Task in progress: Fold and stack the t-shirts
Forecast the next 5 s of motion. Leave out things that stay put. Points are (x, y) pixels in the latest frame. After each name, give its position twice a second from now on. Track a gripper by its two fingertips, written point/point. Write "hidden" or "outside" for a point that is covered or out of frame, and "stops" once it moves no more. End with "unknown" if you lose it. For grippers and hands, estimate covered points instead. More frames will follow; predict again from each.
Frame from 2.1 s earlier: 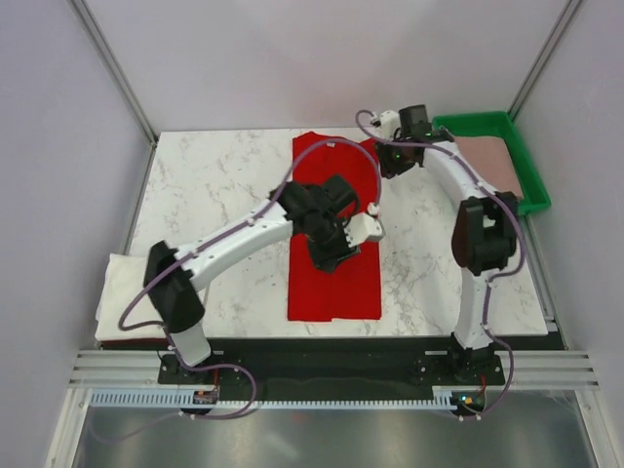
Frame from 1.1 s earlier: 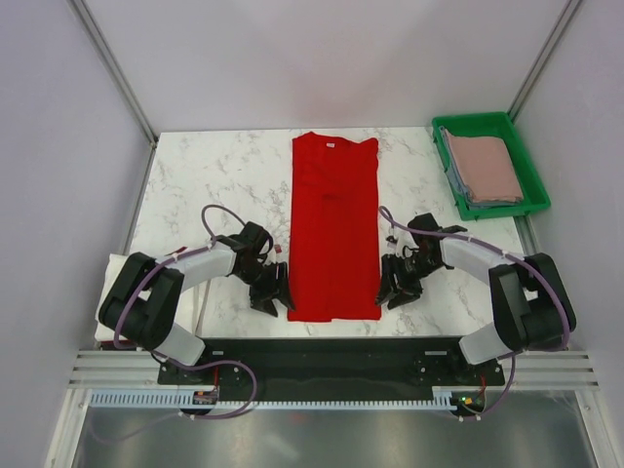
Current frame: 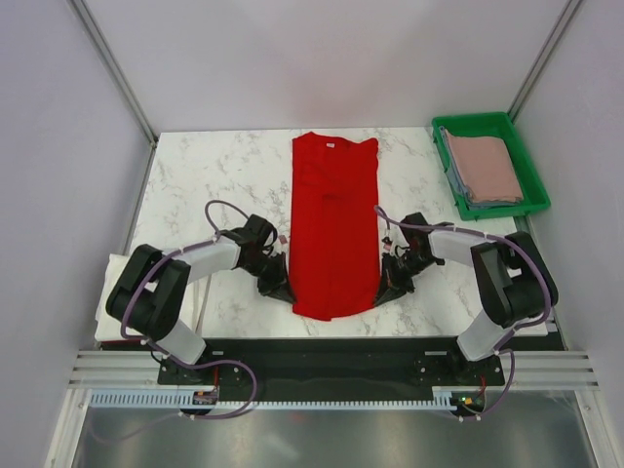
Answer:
red t-shirt: (334, 226) (334, 206) (334, 197) (334, 194) (334, 194) (334, 194) (334, 194) (334, 195) (338, 207) (339, 206) (339, 200)
robot's left gripper: (295, 300)/(295, 300) (298, 237)/(298, 237) (301, 207)/(301, 207) (281, 202)/(300, 200) (277, 251)/(292, 246) (290, 249)/(302, 243) (294, 248)/(298, 246) (294, 245)/(294, 245) (289, 247)/(289, 247) (296, 219)/(296, 219) (301, 155)/(307, 155)
robot's right gripper: (374, 303)/(374, 303) (373, 240)/(373, 240) (366, 205)/(366, 205) (366, 193)/(373, 195) (377, 248)/(384, 252) (375, 249)/(382, 254) (374, 247)/(376, 249) (374, 248)/(374, 248) (380, 261)/(380, 261) (385, 231)/(385, 231) (381, 165)/(383, 166)

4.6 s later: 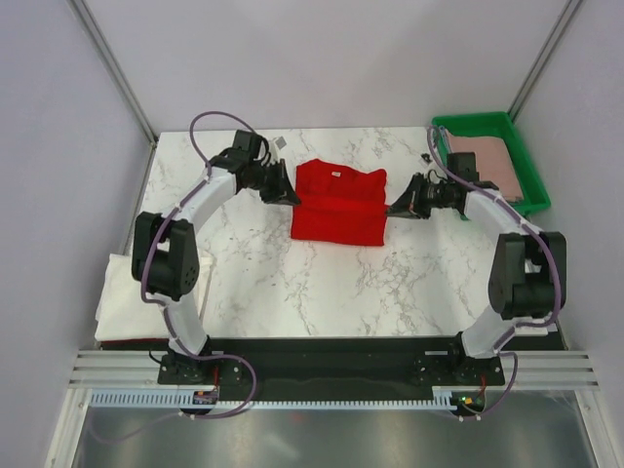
red t-shirt: (339, 204) (339, 199) (338, 193) (337, 190) (338, 190) (327, 211) (308, 240) (263, 267) (227, 283) (205, 298) (186, 293)
robot's left gripper: (299, 203)/(299, 203) (299, 158)/(309, 158) (275, 174)/(289, 170) (288, 188)/(298, 181) (304, 188)/(312, 182) (315, 191)/(315, 191) (281, 235)/(281, 235) (233, 258)/(233, 258) (204, 268)/(204, 268) (181, 283)/(181, 283) (160, 279)/(160, 279)
robot's right gripper: (386, 213)/(386, 213) (380, 161)/(384, 163) (372, 173)/(376, 175) (363, 193)/(367, 195) (364, 194)/(368, 195) (366, 196)/(370, 196) (389, 169)/(394, 169) (387, 175)/(391, 175) (393, 183)/(396, 183) (392, 190)/(395, 190) (392, 193)/(394, 192)

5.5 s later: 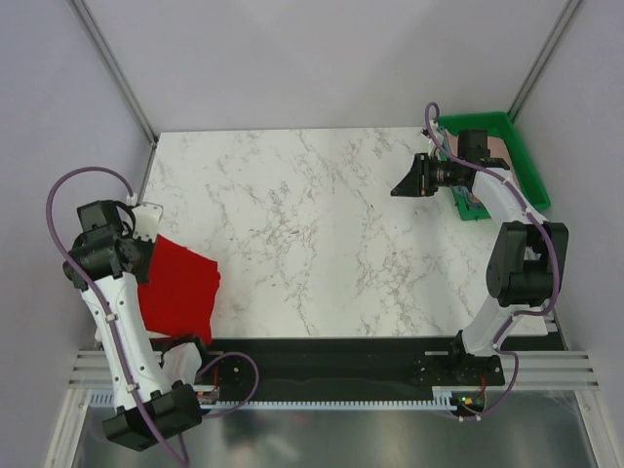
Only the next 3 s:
red t-shirt: (168, 288) (150, 286) (146, 288) (146, 293) stops
robot's left gripper: (138, 275)/(138, 275) (111, 266)/(111, 266) (108, 274)/(108, 274) (105, 283)/(105, 283) (92, 235)/(119, 241) (182, 180)/(206, 189) (203, 166)/(228, 173)
robot's right gripper: (392, 193)/(394, 192) (392, 191)/(394, 191) (392, 189)/(393, 189) (391, 188)/(393, 188) (392, 185)/(398, 184) (396, 165)/(418, 158) (387, 177)/(414, 169)

